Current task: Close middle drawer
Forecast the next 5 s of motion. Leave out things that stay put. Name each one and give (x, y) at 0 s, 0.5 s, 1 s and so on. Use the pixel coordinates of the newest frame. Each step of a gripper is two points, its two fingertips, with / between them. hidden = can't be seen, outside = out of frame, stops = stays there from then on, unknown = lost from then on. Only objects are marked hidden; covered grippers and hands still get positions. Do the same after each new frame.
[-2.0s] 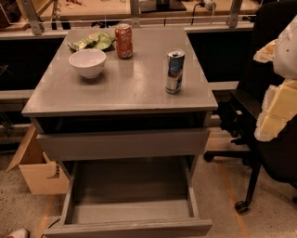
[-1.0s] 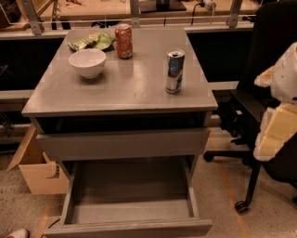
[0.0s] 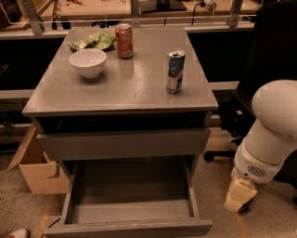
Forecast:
gray drawer: (129, 194) (129, 194) (129, 194) (129, 194) (129, 194) (129, 194) (129, 194) (129, 194) (129, 194) (129, 191) (129, 188)
robot gripper: (232, 176)/(230, 208) (231, 190)/(231, 201) (225, 197)/(226, 205) (211, 228)/(213, 232) (205, 236)/(207, 236) (201, 236)/(203, 236) (194, 236)/(196, 236) (187, 236)/(189, 236) (180, 236)/(183, 236) (173, 233)/(177, 236) (166, 229)/(170, 233)

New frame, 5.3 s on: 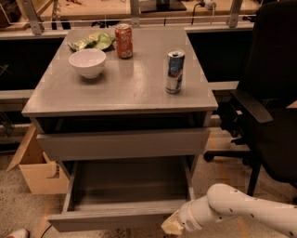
gray drawer: (129, 185) (129, 181) (129, 177) (129, 172) (129, 165) (129, 159) (129, 157) (129, 157) (129, 157) (129, 155) (129, 152)
robot gripper: (162, 226)/(166, 232) (157, 220)/(161, 226) (152, 214)/(156, 220) (147, 205)/(151, 211) (139, 193)/(142, 198) (129, 183)/(133, 189) (125, 181)/(129, 186) (125, 182)/(128, 186) (124, 182)/(128, 187) (125, 181)/(128, 186) (126, 180)/(129, 185)

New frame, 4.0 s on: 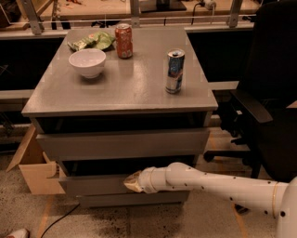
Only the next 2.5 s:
robot gripper: (124, 182)/(128, 187) (125, 181)/(128, 186) (126, 180)/(129, 185) (131, 181)/(134, 186) (144, 187)/(147, 192) (153, 192)/(156, 197)

